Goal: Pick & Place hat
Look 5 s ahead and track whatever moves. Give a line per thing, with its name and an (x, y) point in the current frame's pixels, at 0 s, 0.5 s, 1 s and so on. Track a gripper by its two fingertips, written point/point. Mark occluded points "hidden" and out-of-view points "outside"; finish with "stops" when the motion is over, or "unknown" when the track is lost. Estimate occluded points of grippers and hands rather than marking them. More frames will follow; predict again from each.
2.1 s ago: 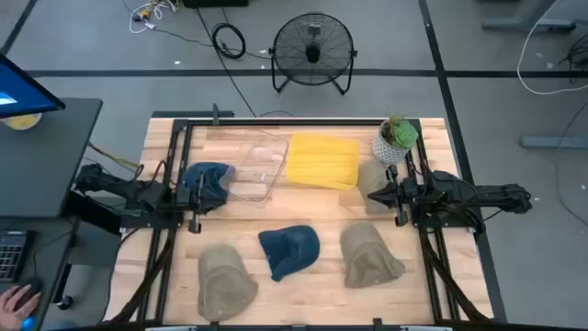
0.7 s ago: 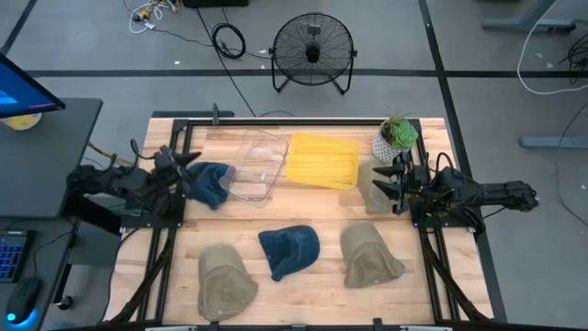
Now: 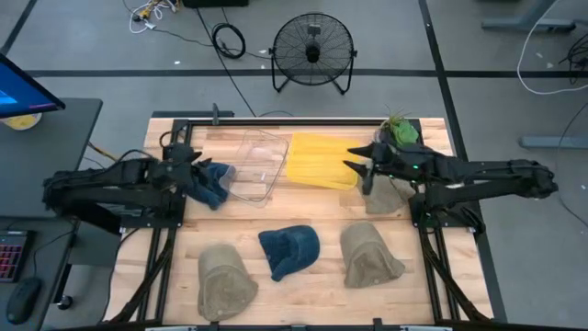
blue cap: (208, 185) (208, 185) (207, 185) (207, 186) (207, 184) (218, 156) (246, 145) (263, 159) (255, 166) stops
clear plastic container: (255, 166) (255, 166) (257, 165) (261, 160) (262, 156) (262, 156) (262, 156) (262, 157) (257, 157) stops
robot's left gripper: (203, 153)/(212, 159) (199, 162)/(208, 166) (198, 169)/(208, 173) (200, 176)/(206, 179) (198, 177)/(198, 177) (200, 146)/(200, 146) (246, 135)/(246, 136) (261, 150)/(261, 150) (262, 155)/(261, 159) (261, 150)/(260, 162) (271, 186)/(267, 197)
robot's right gripper: (342, 161)/(346, 150) (324, 158)/(329, 148) (323, 161)/(328, 150) (325, 162)/(329, 152) (325, 162)/(329, 152) (325, 162)/(329, 152) (325, 162)/(329, 152) (324, 164)/(329, 154) (323, 167)/(327, 157) (322, 171)/(325, 161) (322, 187)/(324, 176)

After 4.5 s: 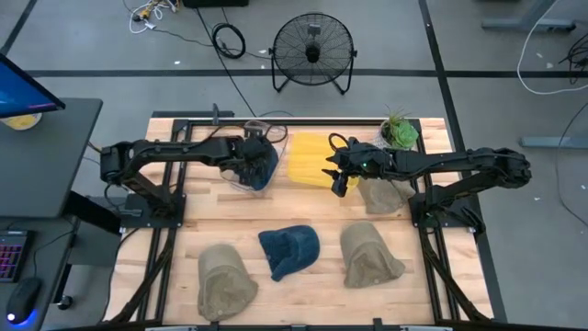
blue cap: (289, 251) (289, 251) (289, 251) (291, 249) (295, 245) (292, 225) (278, 173) (261, 155) (256, 165) (252, 174) (252, 175)
robot's left gripper: (261, 150)/(260, 162) (271, 186)/(267, 197) (283, 225)/(278, 237) (293, 239)/(288, 249) (293, 236)/(292, 239) (286, 218)/(286, 218) (266, 159)/(266, 159) (256, 147)/(256, 147) (253, 154)/(254, 156) (253, 157)/(255, 166) (250, 159)/(251, 172)
robot's right gripper: (322, 171)/(325, 161) (322, 187)/(324, 176) (326, 204)/(327, 192) (327, 209)/(327, 197) stops

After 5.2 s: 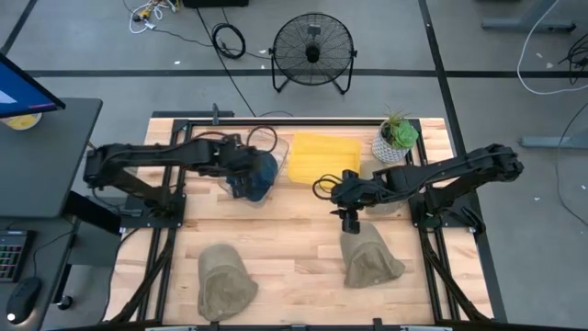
khaki cap: (383, 188) (383, 188) (383, 188) (383, 188) (383, 188) (384, 188) (370, 179) (337, 161) (316, 149) (324, 157) (325, 162)
robot's left gripper: (248, 159)/(251, 173) (248, 173)/(251, 187) (245, 191)/(247, 206) stops
robot's right gripper: (331, 213)/(332, 202) (372, 194)/(375, 183) (383, 186)/(386, 176) (379, 184)/(382, 174) (383, 184)/(386, 175) (386, 178)/(386, 178) (380, 178)/(381, 177) (335, 147)/(335, 147) (324, 135)/(324, 135) (331, 148)/(332, 148) (333, 155)/(333, 152)

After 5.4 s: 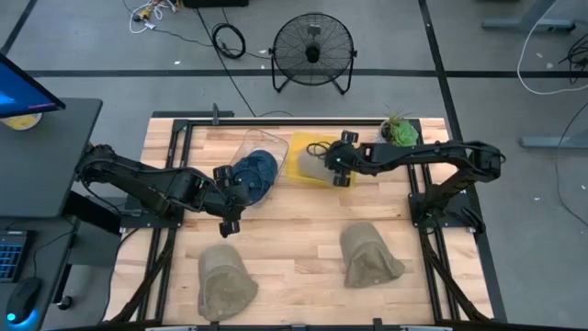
khaki cap: (369, 257) (369, 257) (369, 257) (369, 257) (369, 257) (369, 257) (369, 257) (369, 257) (369, 257) (367, 247) (364, 235)
robot's left gripper: (244, 192)/(245, 207) (244, 192)/(245, 207) (244, 192)/(245, 207) (244, 192)/(246, 208) (244, 192)/(246, 207) (246, 192)/(248, 208) (246, 193)/(248, 208) (251, 193)/(254, 209) (258, 195)/(261, 210) (260, 230)/(259, 246) (249, 247)/(248, 263)
robot's right gripper: (333, 161)/(335, 152) (326, 178)/(327, 173) (331, 175)/(331, 174) (335, 165)/(335, 165) (335, 183)/(335, 183) (345, 224)/(344, 214) (363, 263)/(359, 250) (369, 264)/(366, 251) (365, 257)/(361, 245) (361, 249)/(360, 248) (357, 226)/(357, 226)

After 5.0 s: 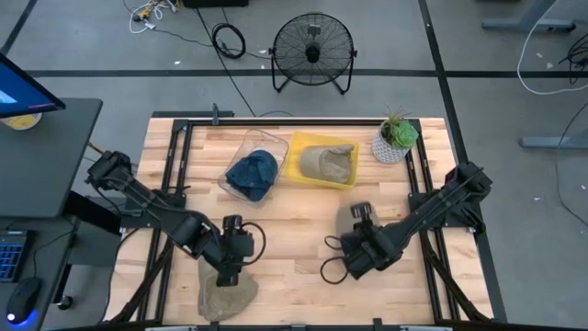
khaki cap: (364, 235) (352, 177) (345, 140) (338, 147) (331, 157) (327, 161) (324, 162) stops
robot's right gripper: (357, 226)/(357, 226) (345, 174)/(345, 174) (337, 142)/(337, 142) (331, 150)/(331, 150) (325, 160)/(324, 159) (326, 156)/(324, 151) (334, 150)/(335, 145) (341, 155)/(341, 148) (341, 150)/(343, 139) (339, 145)/(339, 145) (329, 150)/(329, 150)

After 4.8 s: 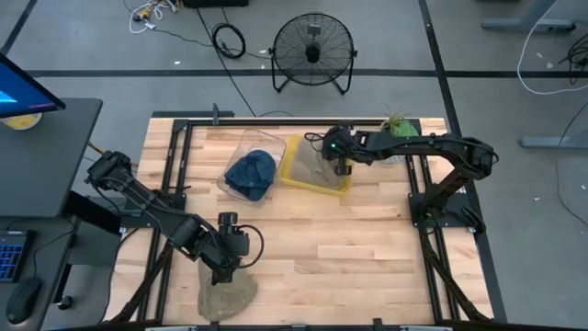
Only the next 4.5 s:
khaki cap: (225, 283) (225, 283) (225, 283) (225, 283) (225, 283) (223, 280) (221, 277) (231, 268) (260, 251) (290, 235)
robot's left gripper: (243, 241)/(242, 257) (243, 241)/(242, 257) (243, 241)/(241, 257) (243, 241)/(241, 257) (242, 241)/(243, 257) (222, 259)/(225, 274) (214, 260)/(216, 274) (217, 261)/(217, 262) (249, 248)/(250, 249) (282, 220)/(282, 221)
robot's right gripper: (334, 146)/(334, 145) (329, 161)/(329, 161) (328, 164)/(328, 164) (330, 164)/(329, 159) (331, 169)/(331, 159) (327, 181)/(328, 171) (327, 185)/(327, 176) (323, 189)/(324, 179) (314, 204)/(313, 194) (311, 215)/(309, 204)

